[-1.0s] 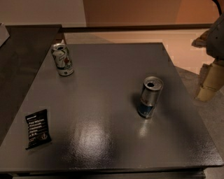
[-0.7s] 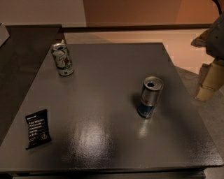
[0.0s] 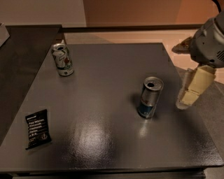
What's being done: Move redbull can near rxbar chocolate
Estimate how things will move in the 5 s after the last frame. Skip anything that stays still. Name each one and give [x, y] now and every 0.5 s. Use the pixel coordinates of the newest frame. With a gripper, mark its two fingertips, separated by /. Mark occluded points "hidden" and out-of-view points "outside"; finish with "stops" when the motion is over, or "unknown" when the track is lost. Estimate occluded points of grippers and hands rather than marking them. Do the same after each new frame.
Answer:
blue and silver Red Bull can: [150, 97] [150, 97] [150, 98] [150, 99] [142, 94] [124, 88] [97, 86] [76, 93] [59, 101] [53, 104] [52, 106]
robot gripper: [173, 50]/[180, 106] [155, 57]/[165, 110] [144, 71]/[152, 107] [139, 83]/[144, 103] [130, 79]/[135, 96] [111, 73]/[116, 89] [83, 70]/[87, 87] [60, 78]/[65, 92] [41, 87]/[47, 100] [35, 91]/[41, 103] [34, 93]/[40, 105]

